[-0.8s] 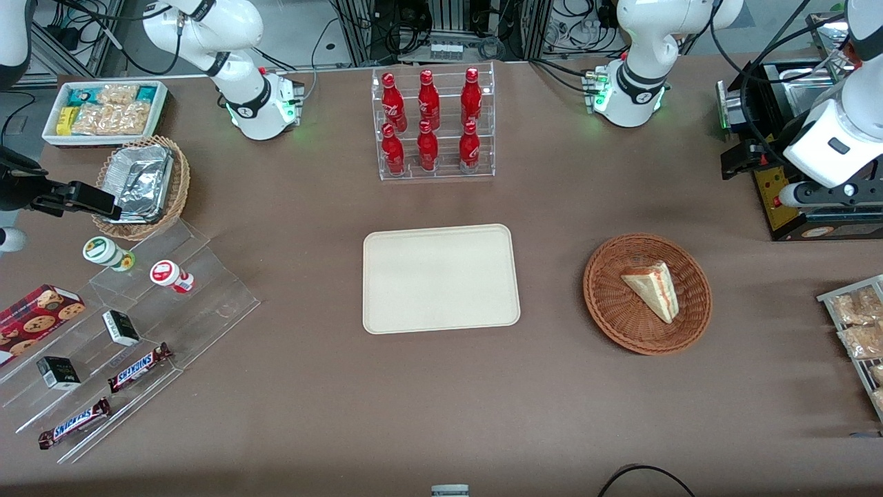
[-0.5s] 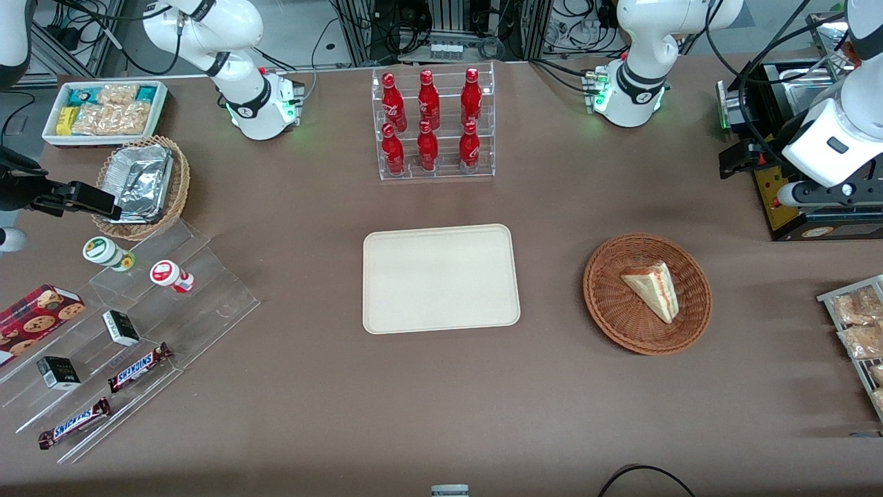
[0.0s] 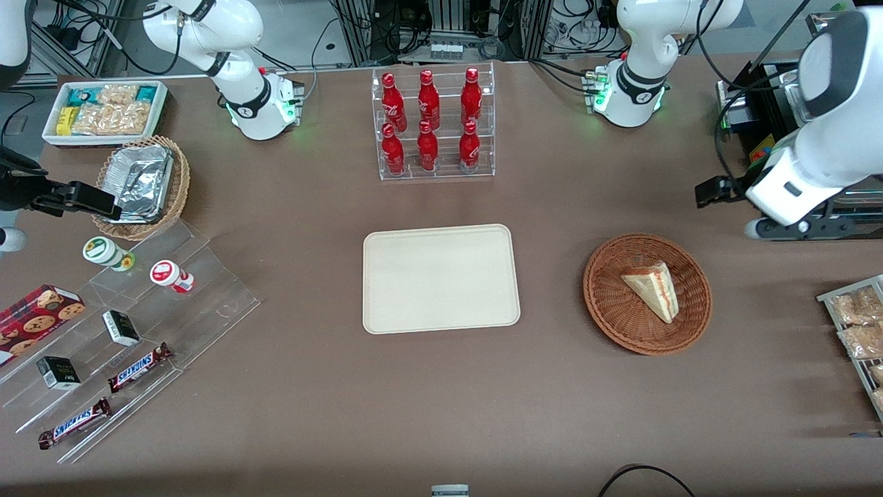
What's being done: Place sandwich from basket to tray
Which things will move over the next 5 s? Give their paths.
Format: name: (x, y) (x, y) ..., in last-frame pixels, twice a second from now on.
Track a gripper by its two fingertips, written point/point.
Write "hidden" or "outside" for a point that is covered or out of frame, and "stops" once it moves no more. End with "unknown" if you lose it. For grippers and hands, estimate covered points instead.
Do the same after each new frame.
triangular sandwich: (654, 289) (654, 289) (654, 289) (654, 289) (654, 289) (654, 291) (637, 284) (605, 276) (537, 275) (470, 274) (450, 275)
gripper: (701, 203)/(752, 202) (667, 239)/(710, 238) (662, 261)/(700, 249) (655, 284)/(681, 260) (648, 291)/(673, 267) (644, 291)/(662, 272) (643, 271)/(653, 263) (606, 259)/(613, 257) (530, 254)/(536, 254) (469, 254)/(475, 253) (448, 261)/(454, 260)

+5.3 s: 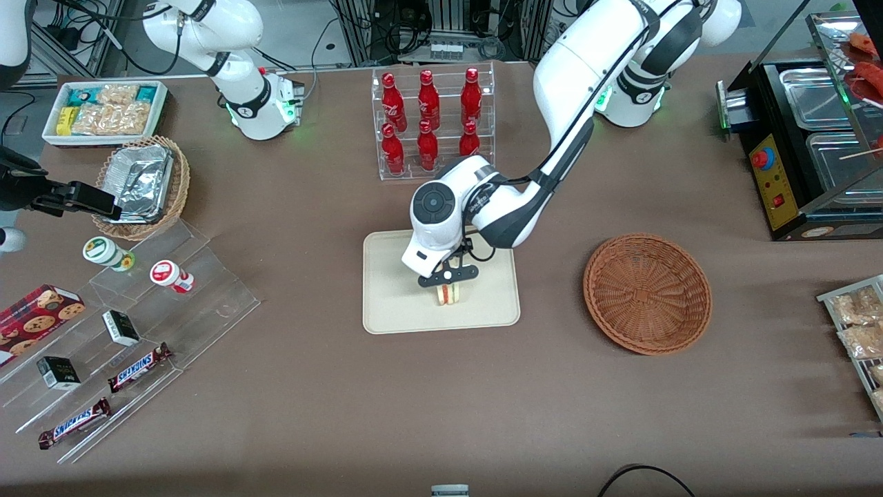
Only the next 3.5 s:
gripper: (442, 260)/(449, 259) (441, 264)/(447, 263) (430, 267)/(456, 261) (428, 256)/(466, 247) (441, 238)/(483, 230) (524, 250)/(572, 244) (618, 234)/(668, 234) (705, 188)/(759, 190)

